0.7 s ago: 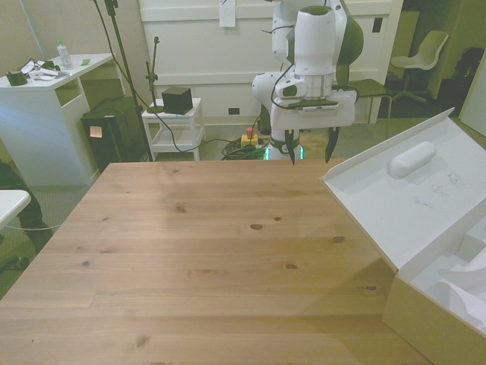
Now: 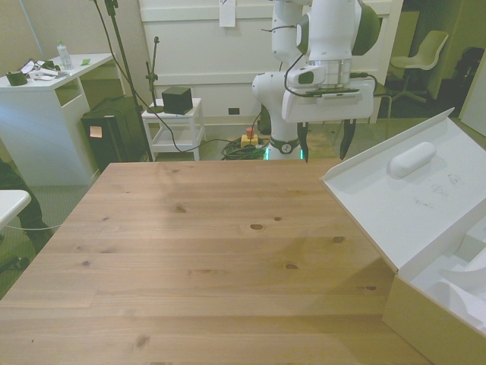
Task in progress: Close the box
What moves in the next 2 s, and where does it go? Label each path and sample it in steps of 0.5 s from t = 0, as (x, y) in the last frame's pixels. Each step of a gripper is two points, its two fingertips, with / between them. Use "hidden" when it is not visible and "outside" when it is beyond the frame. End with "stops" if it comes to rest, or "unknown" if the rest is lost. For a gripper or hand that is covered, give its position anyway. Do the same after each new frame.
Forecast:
cardboard box with hinged lid: (427, 231) (434, 251) (441, 271) (446, 288) (445, 294)
robot gripper: (307, 162)/(342, 159) (346, 177)/(382, 172) (384, 192)/(423, 185) (405, 199)/(447, 191) (351, 176)/(401, 170)

